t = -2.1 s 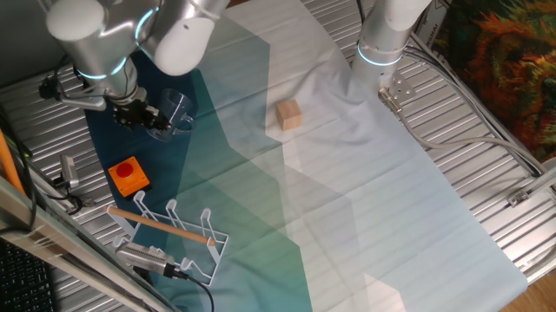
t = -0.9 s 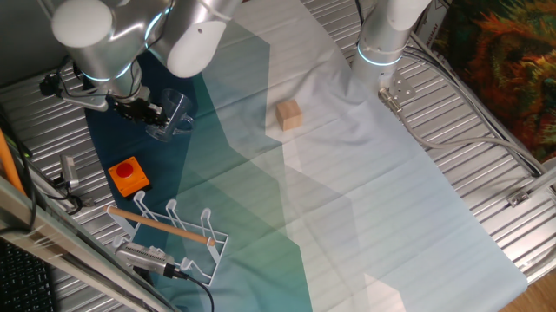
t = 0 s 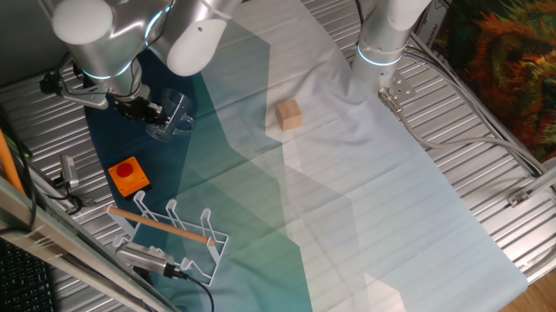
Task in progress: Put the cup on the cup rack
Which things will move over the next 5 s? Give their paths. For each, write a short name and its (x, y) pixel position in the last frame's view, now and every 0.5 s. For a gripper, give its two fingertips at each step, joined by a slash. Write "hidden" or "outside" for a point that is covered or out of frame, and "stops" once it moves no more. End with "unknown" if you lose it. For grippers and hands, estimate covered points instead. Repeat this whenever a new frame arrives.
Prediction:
gripper: (160, 126)/(139, 122) (158, 127)/(140, 123) (154, 124)/(146, 123) (156, 126)/(142, 124) (157, 125)/(143, 123) (171, 130)/(158, 126) (180, 127)/(167, 123) (186, 128)/(174, 123) (185, 131)/(178, 128) stops

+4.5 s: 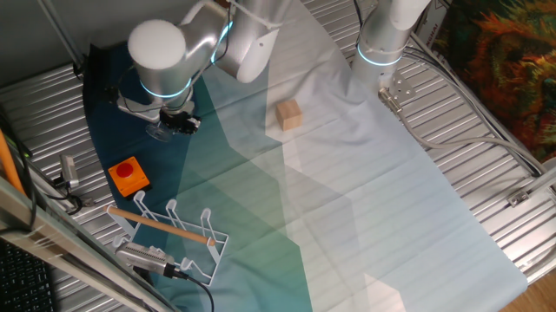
clear glass mug: (170, 115) (170, 115) (170, 115) (168, 115) (166, 115) (163, 116) (162, 116) stops

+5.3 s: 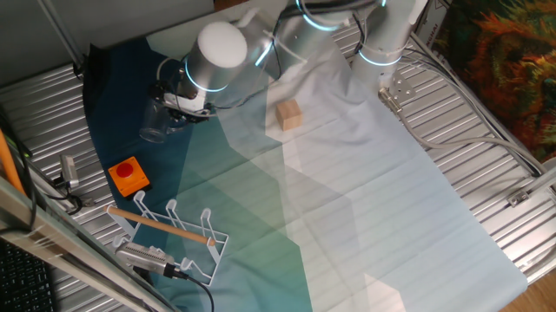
clear glass mug: (158, 117) (156, 117) (155, 117) (154, 118) (153, 118) (151, 119) (150, 119) stops

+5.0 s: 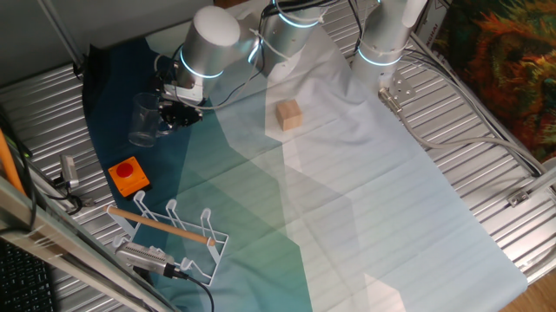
clear glass mug: (147, 120) (143, 118) (139, 112) (147, 120) (145, 116) (146, 112) (148, 108) (149, 106) (149, 106) (154, 106) (161, 109)
gripper: (174, 129)/(171, 128) (171, 127)/(167, 127) (164, 120)/(161, 119) (175, 127)/(171, 126) (173, 123)/(169, 123) (173, 121)/(170, 120) (176, 116)/(172, 115) (178, 113)/(174, 112) (178, 114)/(174, 113) (183, 116)/(179, 114) (191, 119)/(186, 118)

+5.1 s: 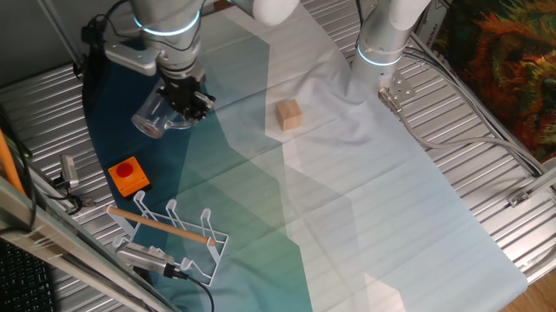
clear glass mug: (162, 110) (165, 114) (167, 114) (167, 114) (166, 114) (165, 116) (164, 117) (163, 117) (155, 125) (150, 131) (136, 143)
gripper: (193, 121)/(189, 119) (197, 124)/(193, 123) (199, 122)/(195, 121) (199, 122)/(195, 121) (199, 122)/(194, 121) (199, 122)/(194, 121) (199, 122)/(194, 122) (198, 123)/(193, 122) (191, 131)/(186, 131) (185, 138)/(180, 137) (174, 150)/(169, 149)

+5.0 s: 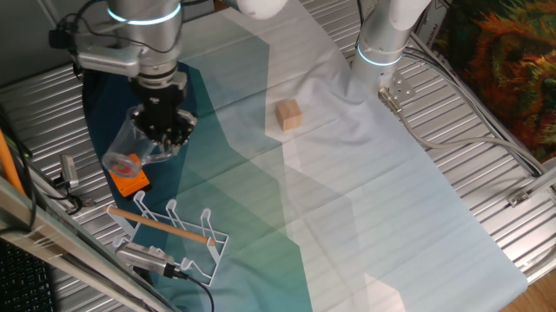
clear glass mug: (136, 143) (127, 150) (119, 154) (115, 158) (108, 166) (103, 177) (101, 182) (99, 186) (98, 189) stops
gripper: (176, 147)/(171, 146) (166, 154)/(161, 153) (156, 161)/(151, 160) (155, 163)/(151, 162) (148, 174)/(144, 172) (144, 184)/(139, 182) (141, 193)/(136, 191) (141, 197)/(136, 195) (139, 202)/(134, 200) stops

